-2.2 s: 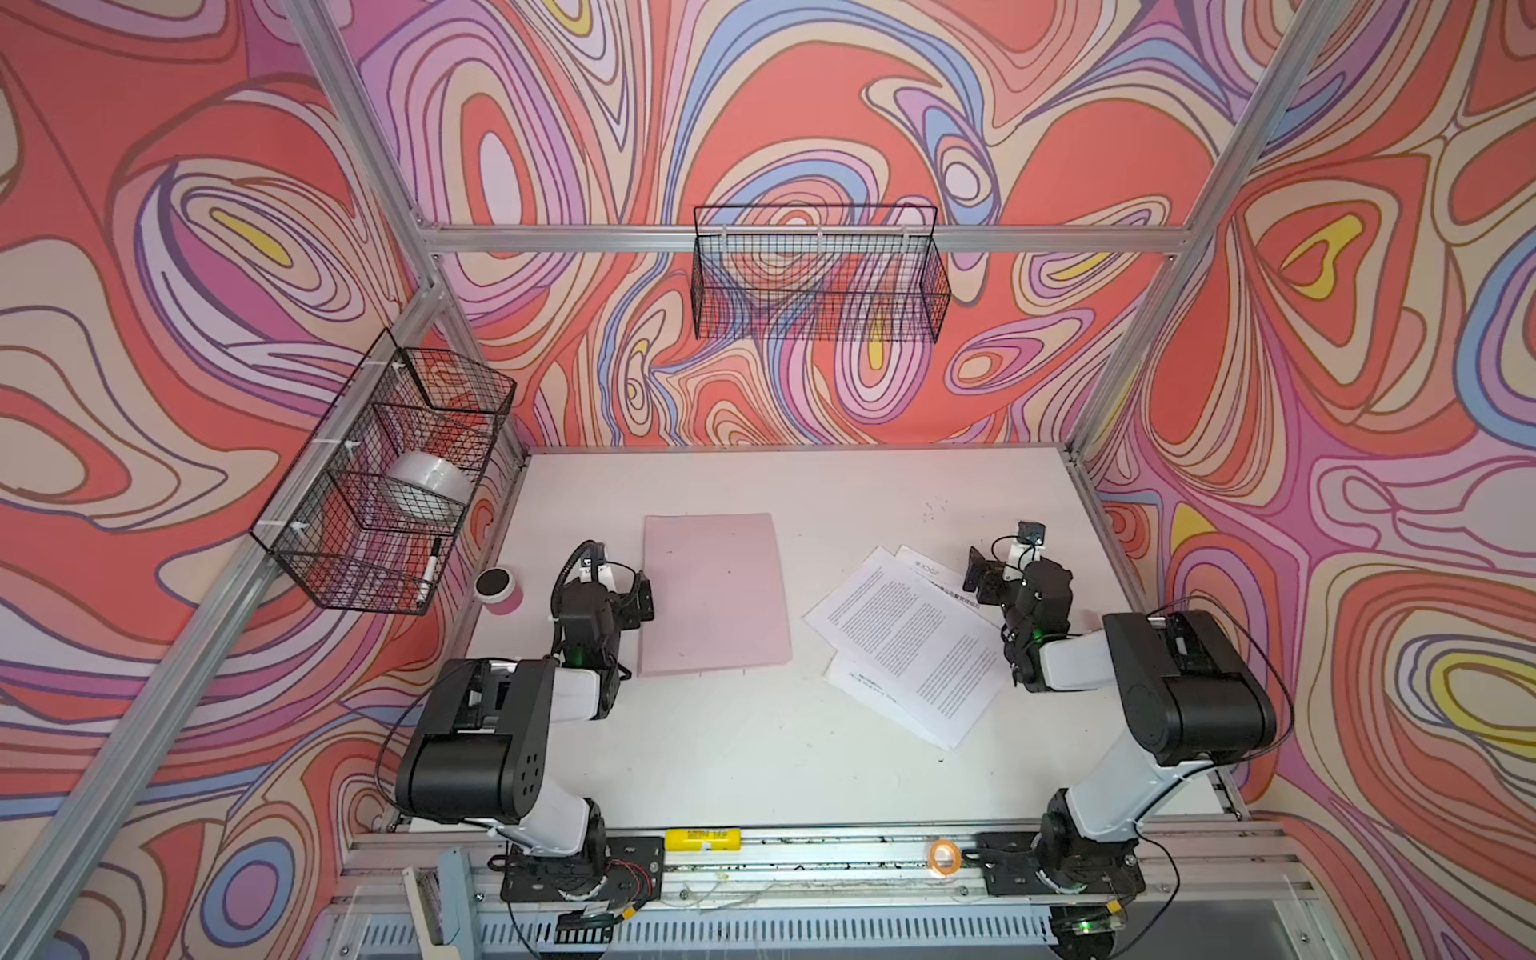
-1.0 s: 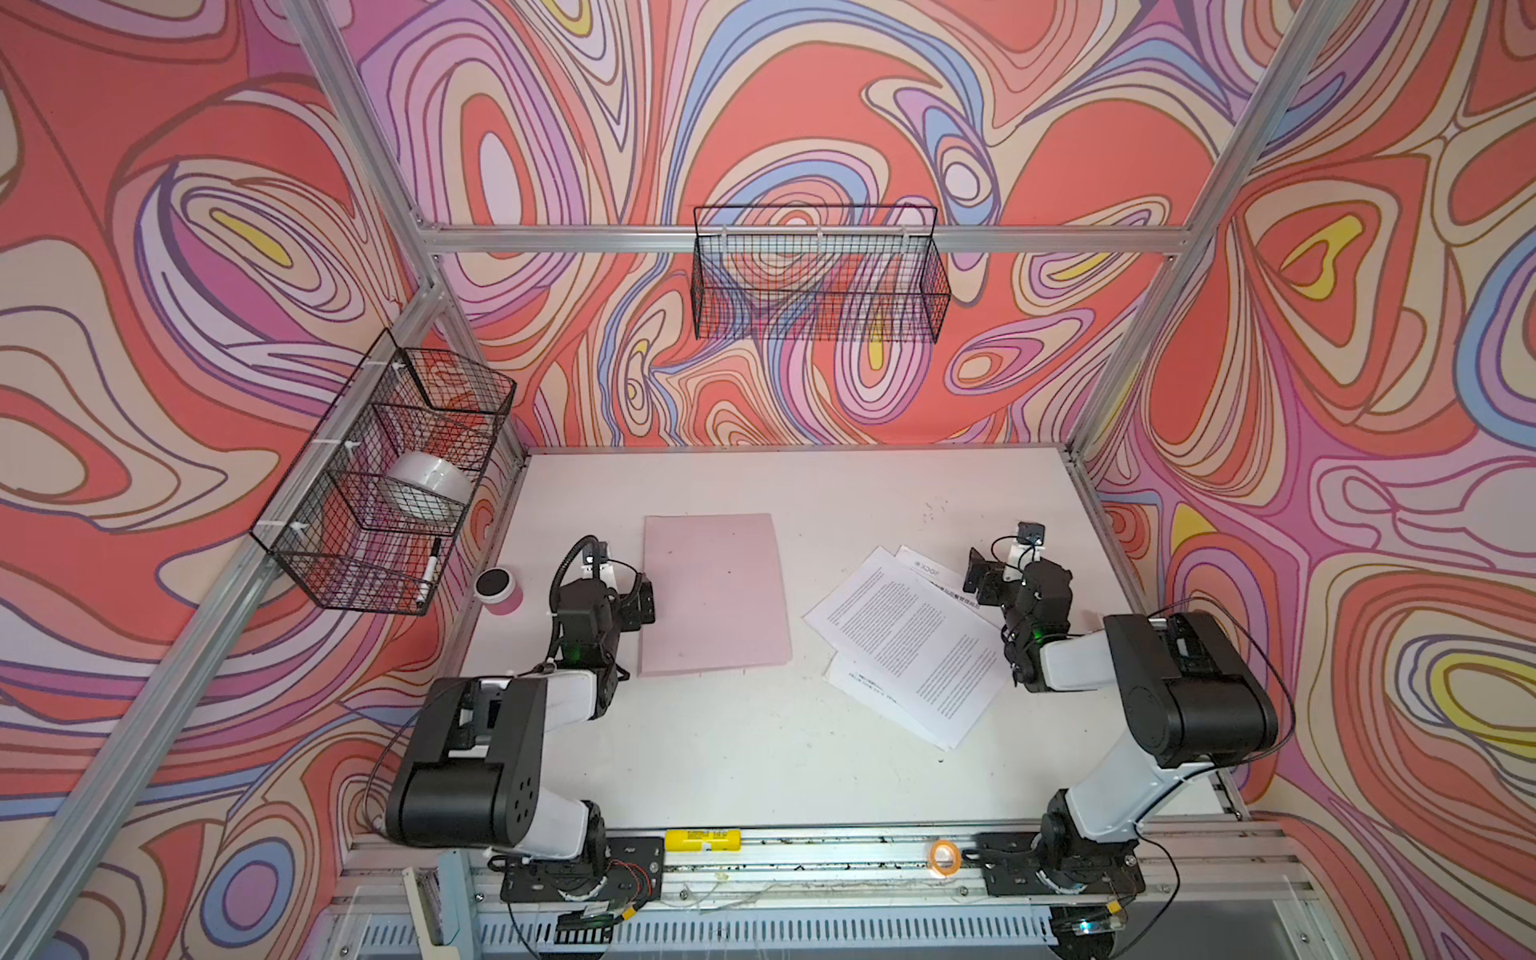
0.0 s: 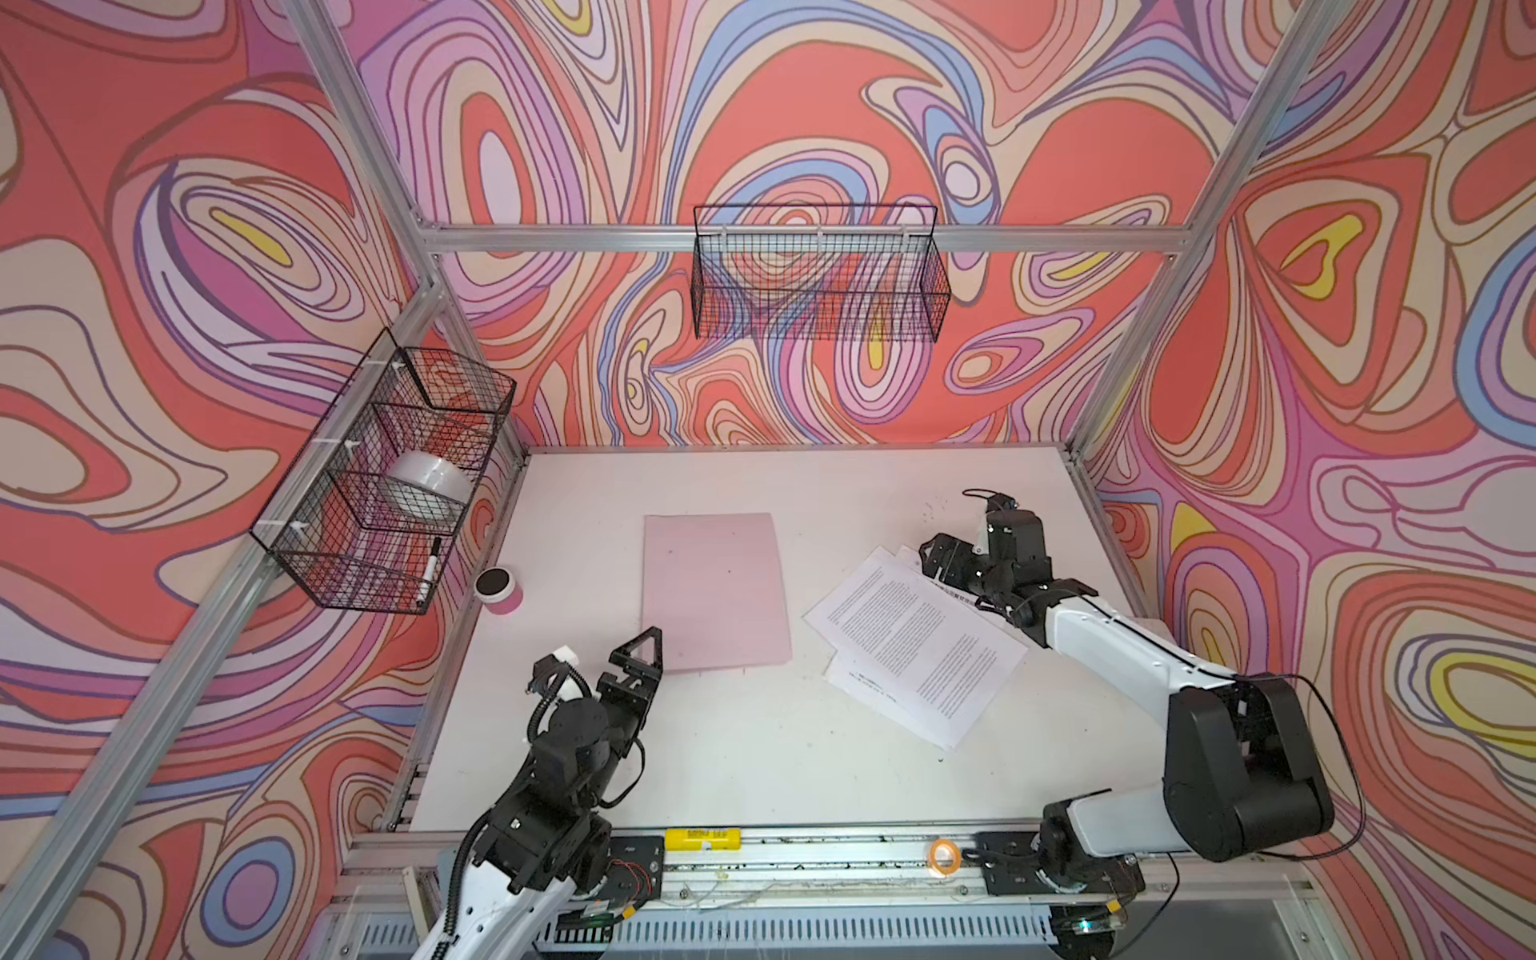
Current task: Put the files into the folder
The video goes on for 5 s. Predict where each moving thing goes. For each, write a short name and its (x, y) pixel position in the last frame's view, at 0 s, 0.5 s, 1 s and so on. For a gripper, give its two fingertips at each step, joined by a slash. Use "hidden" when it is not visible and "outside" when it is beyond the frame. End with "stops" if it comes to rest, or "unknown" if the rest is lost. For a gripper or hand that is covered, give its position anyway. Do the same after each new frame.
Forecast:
robot's left gripper: (644, 670)/(655, 632) (662, 689)/(680, 649) (675, 668)/(688, 634) (677, 666)/(690, 633) (679, 669)/(692, 637) (675, 675)/(690, 643) (683, 668)/(695, 640) (699, 653)/(705, 630) stops

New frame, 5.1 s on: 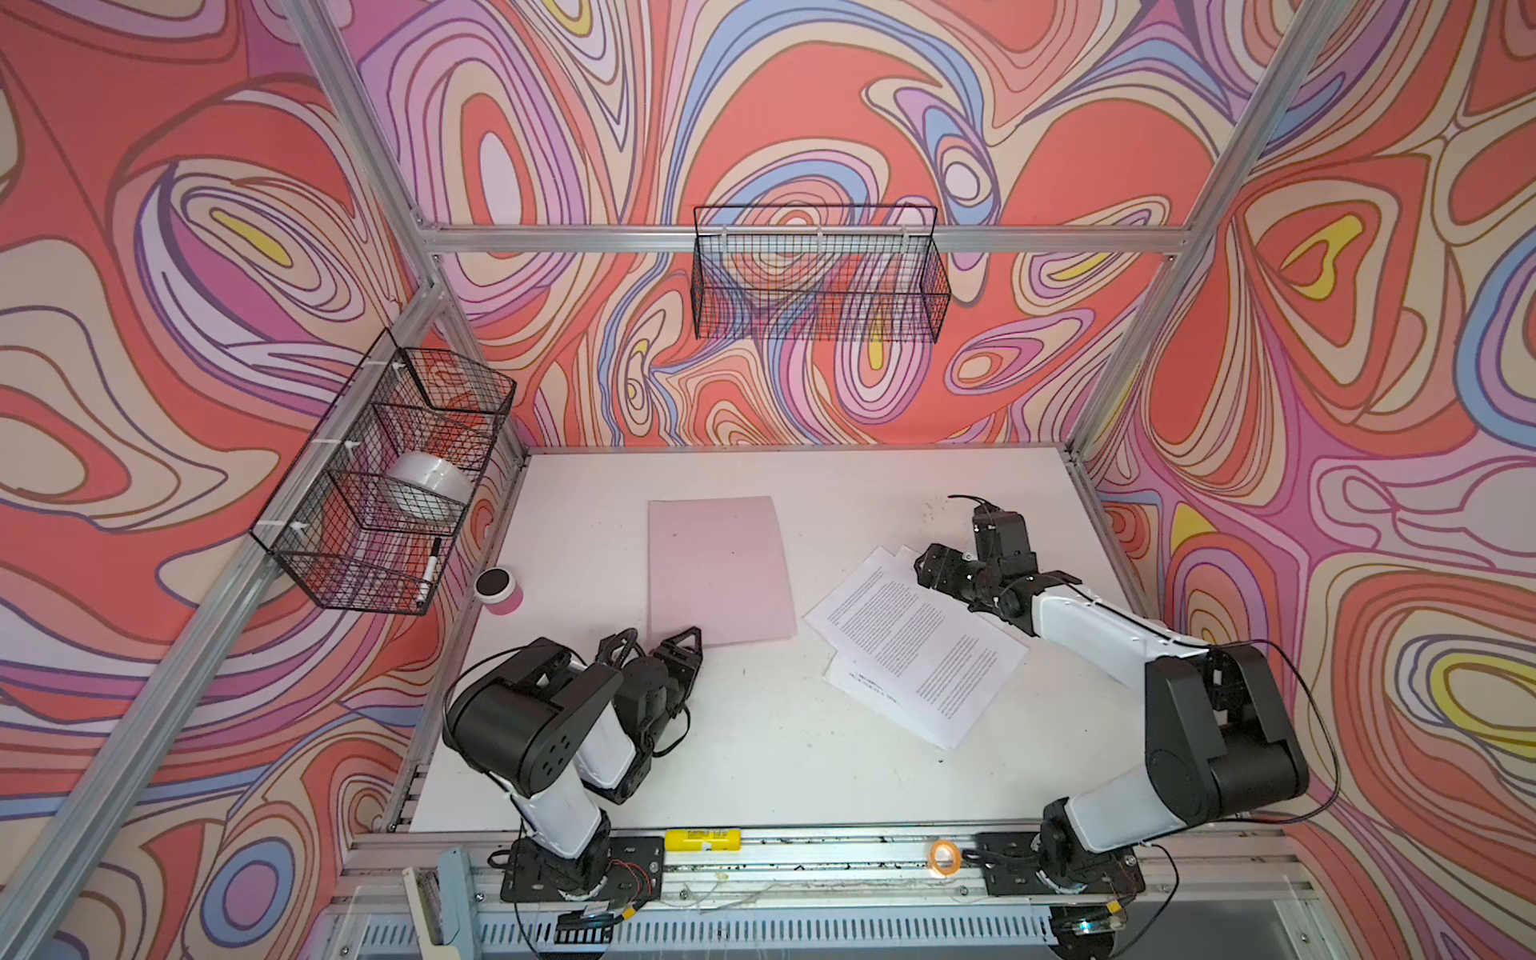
pink folder: (720, 571) (725, 559) (725, 550) (734, 566) (744, 583) (736, 586) (730, 593) (727, 602) (730, 602) stops
robot's left gripper: (692, 649)/(697, 631) (686, 623)/(692, 608) (693, 604)/(694, 603) (693, 591)/(693, 590) (702, 613)/(702, 612) (690, 626)/(690, 626) (690, 630)/(690, 630) (689, 639)/(690, 639) (692, 639)/(693, 639) (694, 641)/(695, 640) (694, 654)/(710, 628)
robot's right gripper: (916, 564)/(957, 579) (917, 564)/(958, 579) (902, 563)/(943, 576) (855, 555)/(884, 572) (832, 563)/(850, 583) (803, 576)/(818, 598) (814, 576)/(832, 600) (802, 563)/(819, 588) (797, 581)/(817, 603) (783, 580)/(791, 593) (786, 580)/(786, 580)

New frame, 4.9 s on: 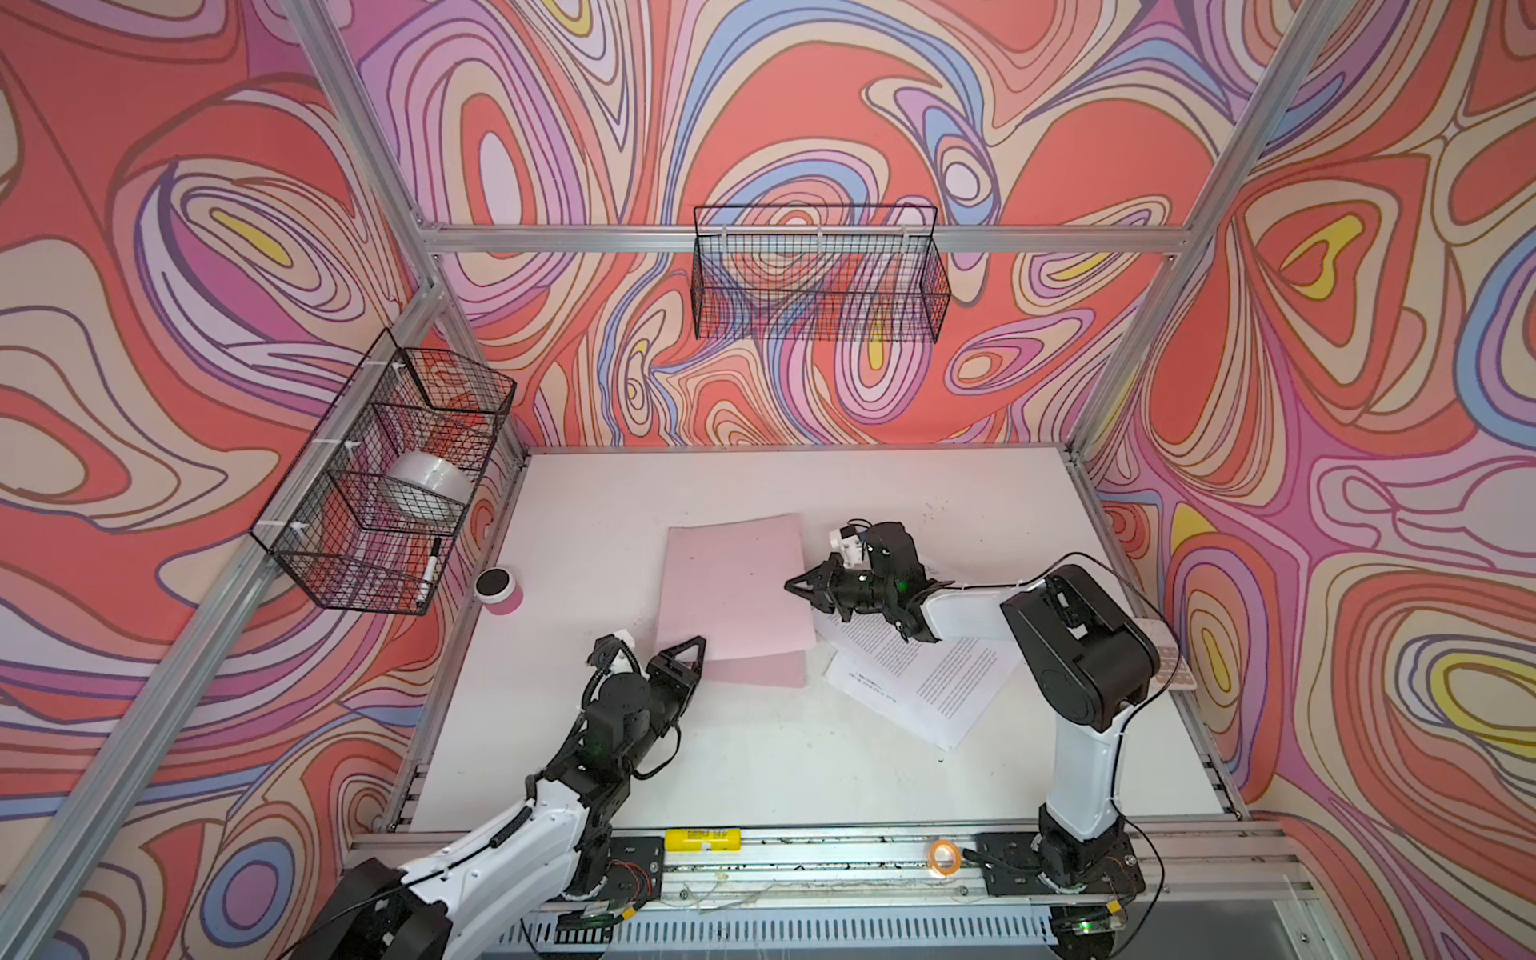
pink folder: (734, 598) (749, 588) (766, 581) (769, 580) (770, 584) (772, 587) (749, 598) (731, 611) (727, 616) stops
robot's left gripper: (697, 652)/(702, 639) (667, 634)/(719, 615) (675, 647)/(735, 648) (704, 633)/(767, 656) (754, 611)/(780, 622) (748, 606)/(750, 607) (682, 618)/(683, 618) (648, 653)/(649, 653) (635, 670)/(636, 669) (610, 684)/(657, 656) (550, 650)/(608, 624)
robot's right gripper: (785, 585)/(786, 585) (793, 556)/(793, 556) (794, 545)/(794, 545) (777, 538)/(777, 538) (773, 548)/(773, 548) (754, 532)/(782, 554) (773, 510)/(793, 526) (707, 580)/(751, 584) (717, 620)/(766, 608) stops

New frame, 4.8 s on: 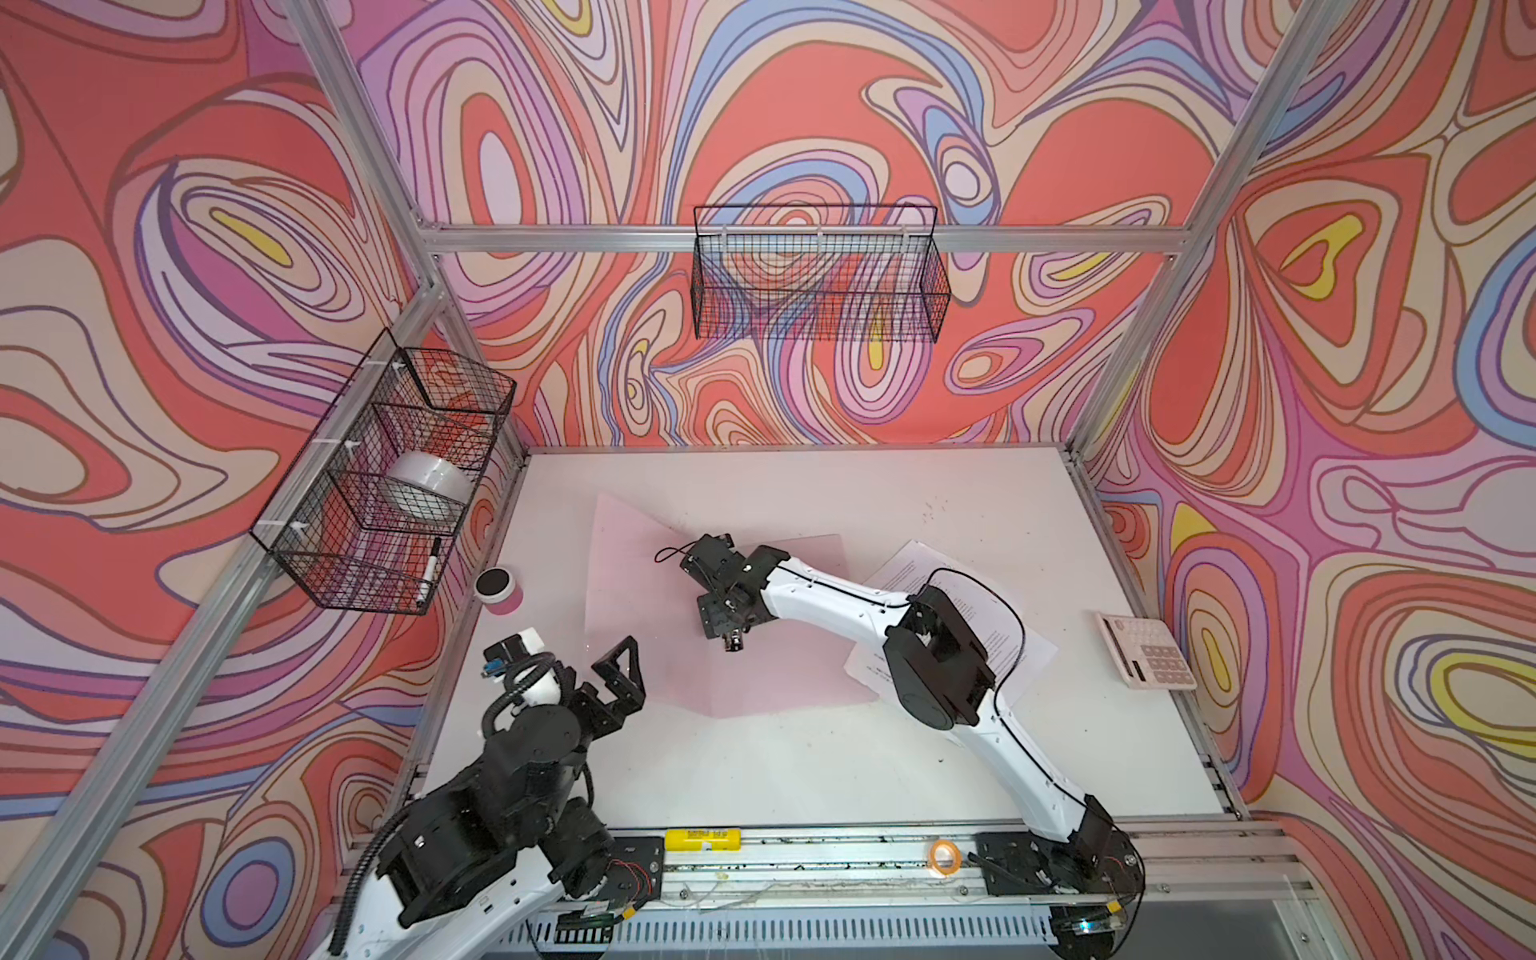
robot's left gripper: (575, 668)/(630, 640) (607, 610)/(672, 594) (640, 603)/(691, 579) (640, 631)/(680, 600) (644, 622)/(675, 588) (650, 593)/(680, 560) (675, 566)/(713, 540) (777, 560)/(817, 543) (843, 581)/(874, 569) (854, 590)/(879, 582) (863, 603)/(879, 598)
robot's right gripper: (715, 621)/(761, 607) (716, 623)/(761, 611) (742, 636)/(786, 628) (737, 629)/(776, 632) (730, 634)/(760, 645) (733, 622)/(763, 633) (742, 615)/(775, 623) (811, 581)/(845, 592) (859, 579)/(893, 592) (868, 586)/(903, 600) (870, 586)/(904, 600)

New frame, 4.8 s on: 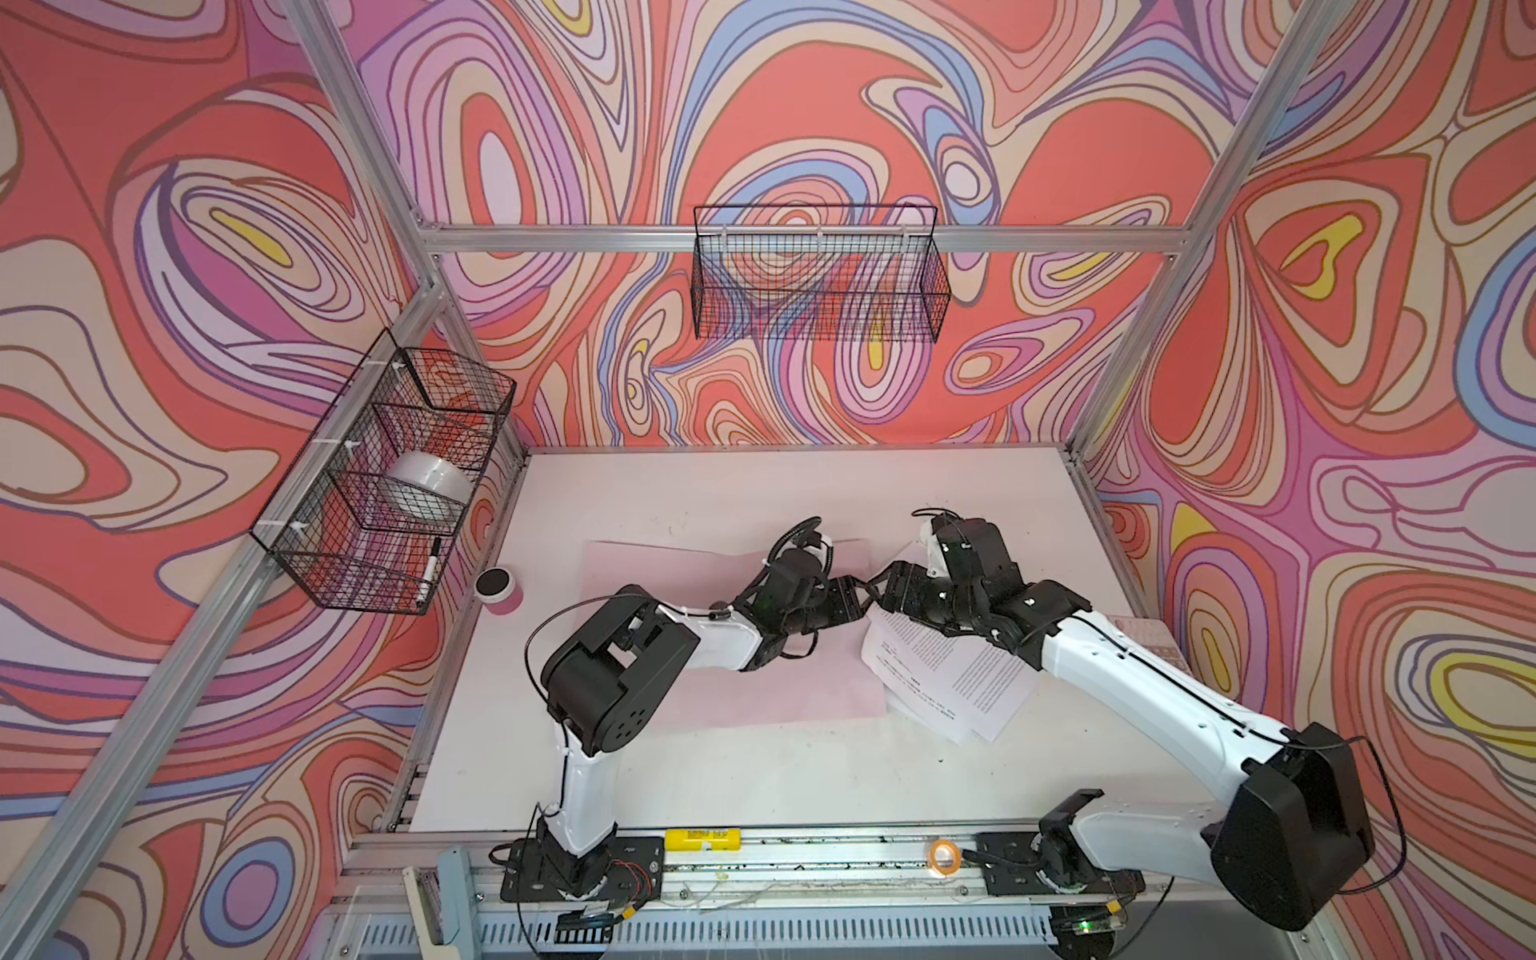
white sheet with dense text: (946, 629) (948, 626) (945, 614) (894, 574) (856, 586) (849, 610) (844, 612) (837, 615) (829, 619) (820, 623) (811, 597)
robot's left gripper: (857, 599)/(877, 593) (871, 597)/(878, 595) (881, 580)/(881, 580) (869, 510)/(870, 510) (772, 523)/(772, 523) (766, 543)/(766, 543) (763, 546)/(764, 546) (764, 552)/(765, 552) (764, 562)/(765, 562) (761, 559)/(761, 559) (669, 551)/(717, 533)
robot's right gripper: (869, 586)/(903, 600) (872, 585)/(906, 599) (882, 584)/(917, 598) (919, 521)/(954, 539) (860, 530)/(888, 541) (862, 537)/(894, 541) (853, 572)/(879, 576) (855, 576)/(876, 580) (858, 612)/(874, 619) (851, 619)/(852, 619) (831, 585)/(831, 585)

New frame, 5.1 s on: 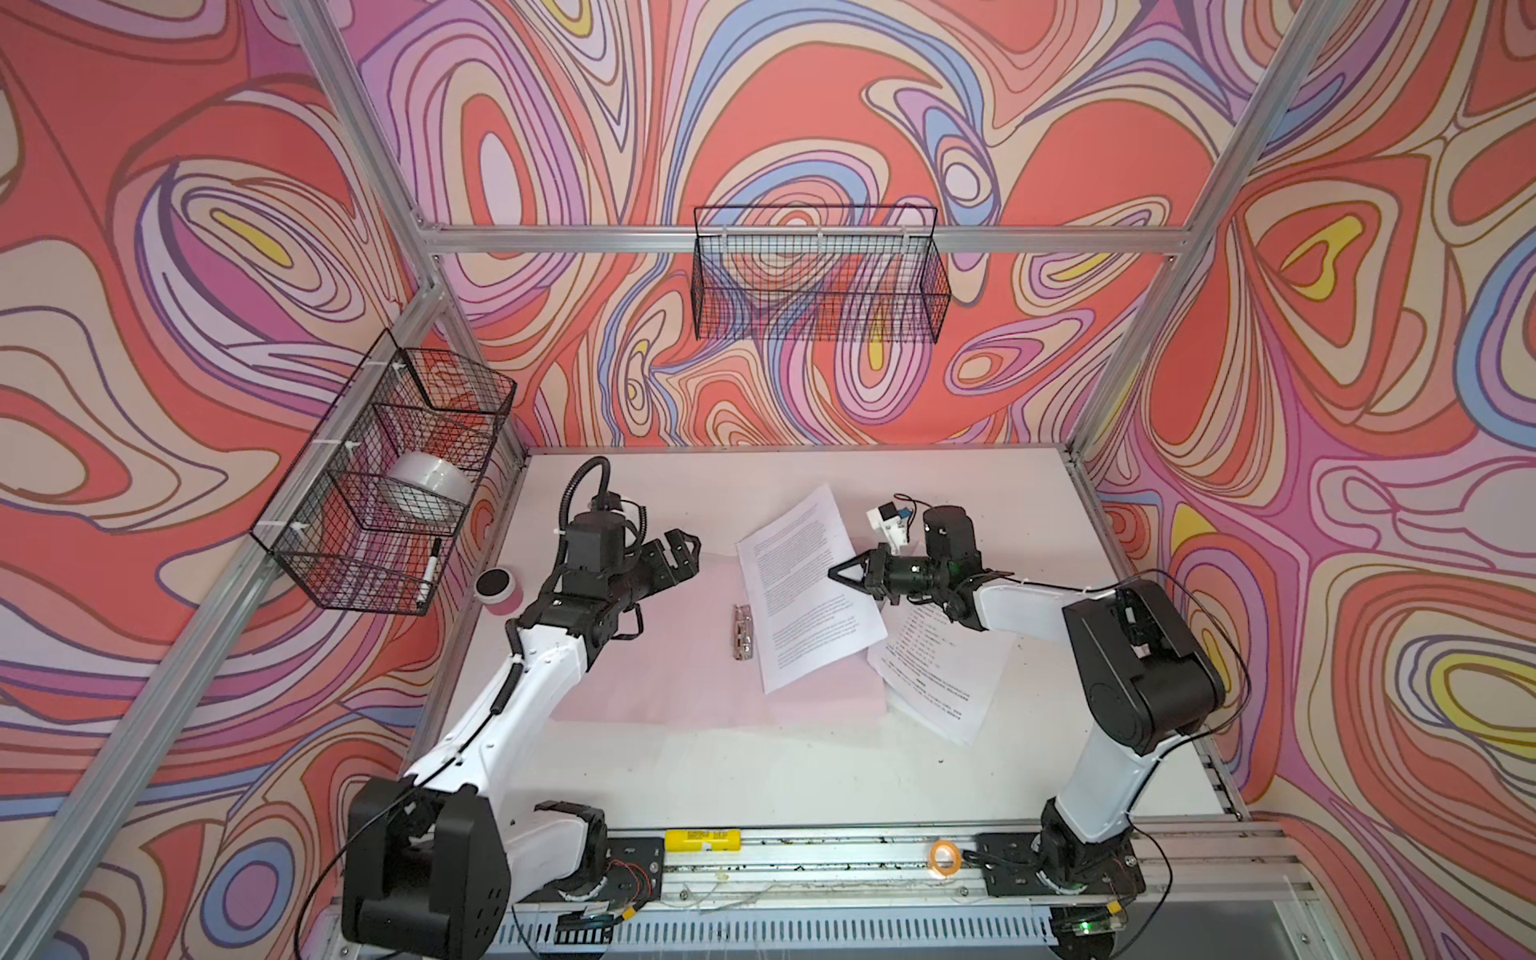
white sheet with dense text: (809, 590) (814, 550) (772, 552) (741, 575) (723, 598) (719, 606) (715, 614) (710, 620) (697, 625) (690, 629) (684, 629)
robot's left gripper: (646, 565)/(695, 543) (581, 641)/(626, 602) (553, 667)/(595, 620) stops
robot's right gripper: (829, 573)/(829, 573) (803, 533)/(803, 533) (772, 532)/(772, 532) (745, 572)/(745, 572) (754, 588)/(754, 588) (753, 610)/(753, 610) (748, 610)/(748, 610) (745, 608)/(745, 608) (733, 615)/(733, 615) (730, 625)/(731, 625) (720, 623)/(720, 623)

